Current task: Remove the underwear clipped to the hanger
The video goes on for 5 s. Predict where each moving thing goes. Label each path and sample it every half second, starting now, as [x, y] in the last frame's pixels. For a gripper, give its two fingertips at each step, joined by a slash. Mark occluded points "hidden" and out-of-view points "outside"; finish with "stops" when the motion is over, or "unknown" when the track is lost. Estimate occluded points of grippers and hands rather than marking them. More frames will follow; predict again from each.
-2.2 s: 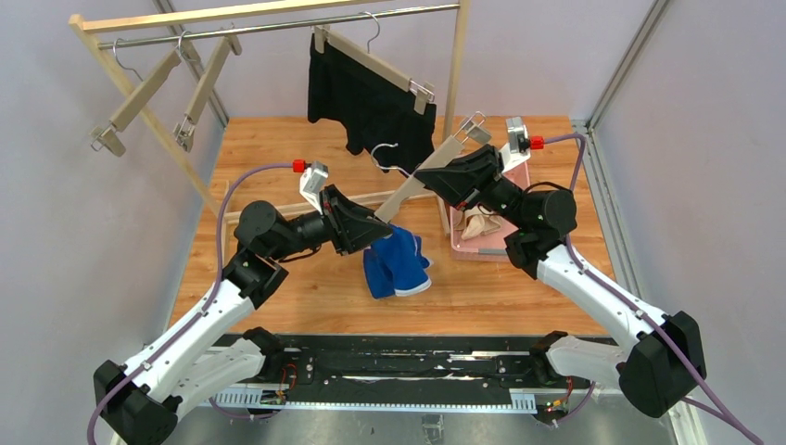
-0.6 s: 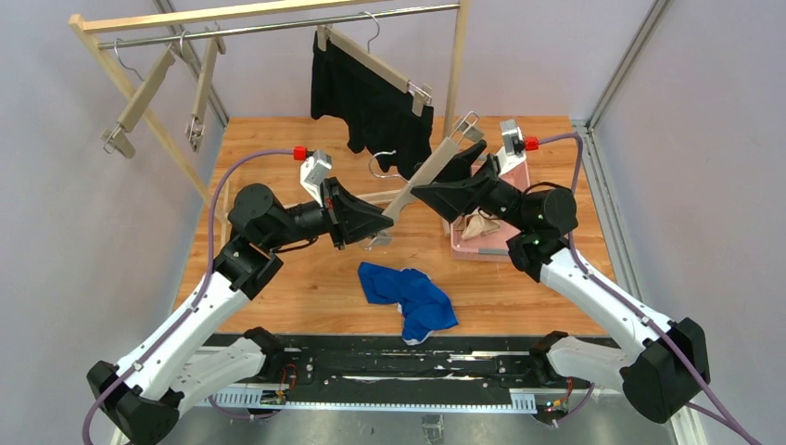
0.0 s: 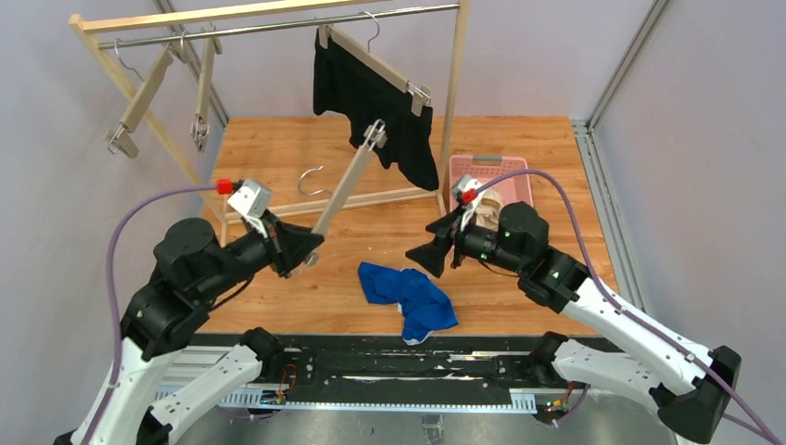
blue underwear: [410, 299] [410, 299] [405, 297] [427, 272] [466, 230] [486, 205] [487, 205] [486, 209] [491, 212] stops
wooden clip hanger: [343, 188] [297, 197] [297, 147] [279, 122] [271, 98] [266, 85] [264, 73] [263, 65] [267, 67] stops
robot's left gripper: [323, 233]/[324, 234] [287, 232]/[288, 232] [288, 188]/[290, 189] [269, 160]/[270, 160] [267, 140]/[268, 140] [262, 129]/[264, 129] [261, 112]/[263, 112] [262, 98]/[263, 98] [266, 101]/[268, 100] [262, 99]/[277, 98] [224, 93]/[272, 89]
robot's right gripper: [407, 251]/[426, 227] [420, 305]/[440, 280] [416, 325]/[433, 302] [434, 285]/[435, 284] [500, 210]/[502, 210] [524, 178]/[526, 178] [520, 191]/[522, 191] [505, 213]/[507, 213] [495, 209]/[522, 206] [510, 195]/[542, 195] [512, 193]/[547, 193]

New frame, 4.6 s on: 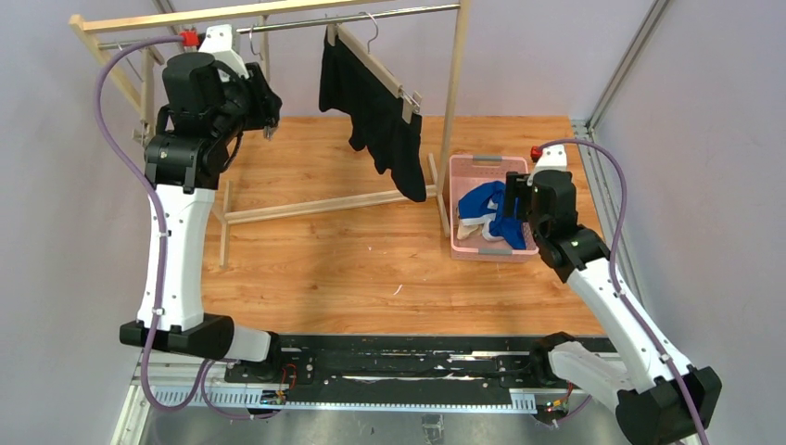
wooden clip hanger: [265, 68] [267, 74] [263, 77] [253, 78] [244, 79] [242, 79] [243, 80] [245, 80] [249, 80] [252, 80] [256, 80]
wooden clip hanger: [372, 68] [372, 68] [372, 68] [372, 68] [372, 68] [371, 67] [365, 65] [361, 63] [363, 63] [356, 59] [352, 58]
robot's left gripper: [260, 101]/[279, 99] [223, 89]/[271, 85] [278, 71]/[323, 82] [345, 64]/[384, 75] [353, 65]/[391, 69] [355, 67]/[393, 68] [358, 71]/[386, 72] [339, 74]/[361, 75] [347, 80]/[357, 80] stops
robot's right gripper: [511, 194]/[544, 194] [512, 193]/[547, 193] [508, 195]/[543, 194] [493, 203]/[527, 198] [485, 207]/[519, 200] [480, 214]/[514, 206] [472, 219]/[506, 210] [470, 221]/[503, 211] stops

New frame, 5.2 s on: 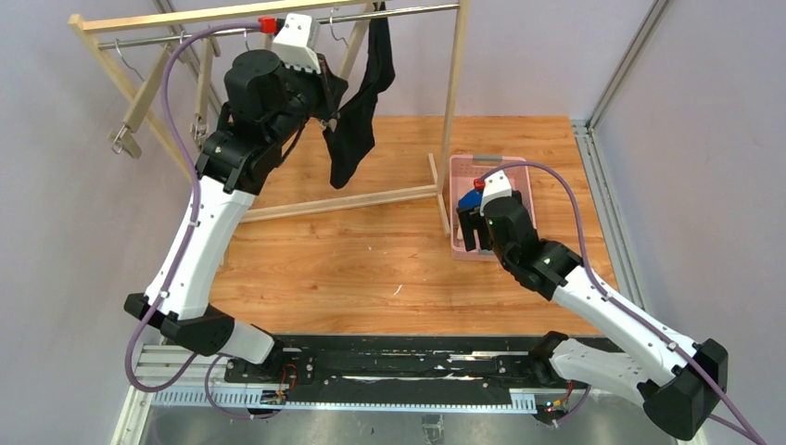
black underwear: [360, 108] [348, 175] [338, 240] [362, 269] [368, 274] [372, 275] [364, 281] [323, 298] [364, 284] [387, 273] [394, 273]
wooden clip hanger: [350, 58] [342, 127] [337, 195] [359, 228] [373, 234] [375, 233] [378, 230] [377, 213] [389, 178] [408, 168] [415, 168]
robot's left gripper: [343, 81]/[344, 81] [331, 118]/[333, 118] [323, 219]/[325, 220] [340, 247]/[341, 248] [350, 251]/[350, 252] [351, 250]/[351, 251] [351, 249]/[352, 250] [354, 234]/[355, 235] [368, 206]/[368, 207] [391, 196]/[391, 197] [397, 196]/[398, 197]
robot's right gripper: [468, 226]/[501, 215] [466, 225]/[498, 215] [445, 211]/[477, 198] [430, 203]/[448, 172] [421, 219]/[424, 185] [424, 210]/[424, 193] [426, 204]/[426, 199] [442, 191]/[453, 171] [446, 183]/[449, 168] [429, 174]/[426, 151] [424, 157]/[423, 140]

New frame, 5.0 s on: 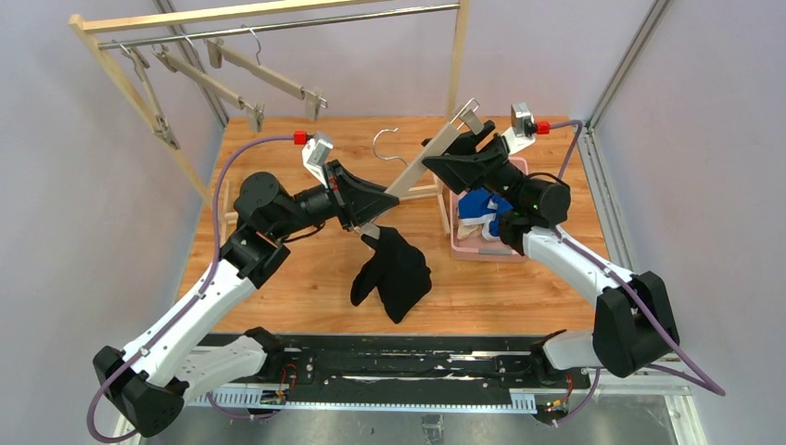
black underwear: [394, 273] [398, 269] [398, 268] [401, 268] [402, 270] [402, 291] stops
wooden clip hanger: [415, 168] [416, 165] [417, 166] [419, 168] [420, 168] [420, 168] [421, 167] [406, 156] [340, 150] [340, 148] [339, 126]
robot's left gripper: [397, 196]/[398, 197] [398, 192]/[399, 193] [395, 190]/[401, 200] [375, 196]/[386, 210] [384, 212]/[387, 216] [378, 199]/[390, 213] [392, 195]/[397, 201] [391, 197]/[392, 198] [326, 191]/[327, 191] [329, 182]/[330, 182] [330, 161]/[332, 162]
robot's right gripper: [424, 157]/[423, 141] [422, 145]/[422, 142] [420, 148]/[420, 146] [422, 152]/[422, 149] [422, 152]/[422, 150] [422, 153]/[423, 151] [424, 154]/[424, 151] [422, 171]/[427, 147] [393, 226]/[414, 204] [401, 303]/[419, 279] [409, 309]/[410, 308]

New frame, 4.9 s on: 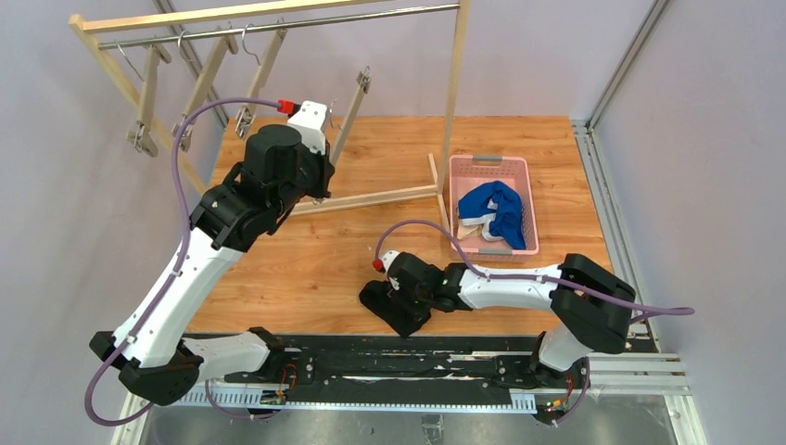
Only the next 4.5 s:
black underwear: [398, 301] [425, 261] [514, 183] [503, 193] [497, 212] [495, 219] stops
wooden clip hanger: [341, 132] [334, 112] [332, 86] [325, 74] [319, 63] [326, 57] [321, 65] [317, 74] [315, 75] [311, 74]
robot's left gripper: [330, 167]/[331, 167] [324, 146]/[326, 147] [320, 123]/[322, 123] [317, 106]/[318, 106] [311, 97]/[312, 97] [319, 84]/[321, 84] [310, 98]/[325, 101] [272, 89]/[304, 93] [240, 158]/[279, 164] [213, 237]/[260, 237]
robot's right gripper: [407, 311]/[408, 309] [432, 248]/[433, 247] [520, 167]/[523, 167] [513, 169]/[515, 168] [498, 206]/[500, 206] [494, 216]/[496, 216] [481, 217]/[507, 213] [487, 194]/[518, 190] [530, 188]/[568, 187] [583, 225]/[626, 231]

